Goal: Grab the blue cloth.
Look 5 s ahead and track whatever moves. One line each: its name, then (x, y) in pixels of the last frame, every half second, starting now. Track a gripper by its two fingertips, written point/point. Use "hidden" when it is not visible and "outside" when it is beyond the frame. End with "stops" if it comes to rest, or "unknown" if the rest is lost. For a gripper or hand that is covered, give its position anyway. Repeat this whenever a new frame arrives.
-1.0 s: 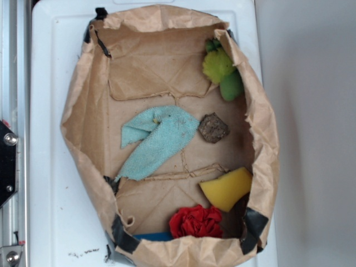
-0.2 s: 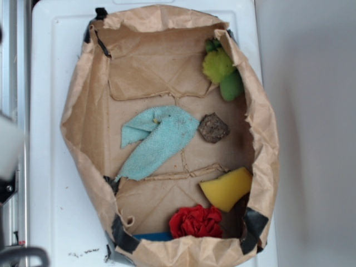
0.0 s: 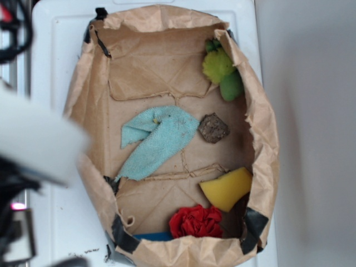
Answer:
black robot gripper: outside (128, 170)/(117, 85) (172, 159)/(163, 90) (178, 151)/(168, 91) (172, 149)/(163, 93) (164, 150)/(155, 94) (156, 150)/(147, 95) (179, 148)/(167, 98) (186, 150)/(171, 102) (179, 151)/(165, 105) (180, 149)/(167, 108)

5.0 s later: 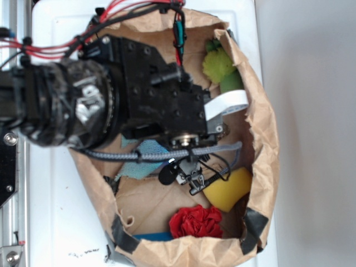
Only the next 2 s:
light blue cloth: (158, 138) (157, 138) (152, 138) (148, 137) (144, 137)
black robot gripper: (180, 149)/(167, 108) (172, 132)/(169, 123) (165, 132)/(162, 123) (158, 132)/(155, 122) (151, 131)/(148, 122)

